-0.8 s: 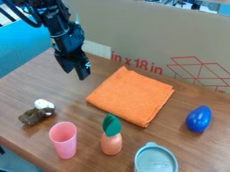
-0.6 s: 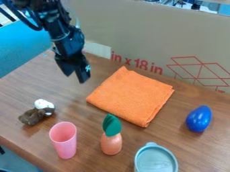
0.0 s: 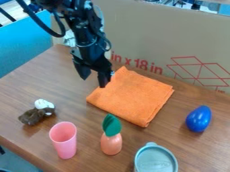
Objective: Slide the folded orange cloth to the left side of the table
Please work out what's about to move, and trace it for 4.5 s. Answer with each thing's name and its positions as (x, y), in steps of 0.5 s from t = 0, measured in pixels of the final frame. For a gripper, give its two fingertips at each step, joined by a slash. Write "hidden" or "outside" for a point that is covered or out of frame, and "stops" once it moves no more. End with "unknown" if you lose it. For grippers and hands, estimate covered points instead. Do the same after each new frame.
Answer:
folded orange cloth: (131, 96) (131, 96) (131, 96) (113, 92) (90, 83) (63, 70) (57, 72) (55, 74) stops
black robot gripper: (84, 79)/(102, 87) (108, 83)/(127, 90) (114, 94)/(133, 102) (95, 93)/(114, 101) (71, 85)/(89, 93) (42, 74)/(60, 79) (35, 74)/(53, 78) (41, 72)/(59, 76) (53, 73)/(72, 79) (66, 77)/(84, 83)

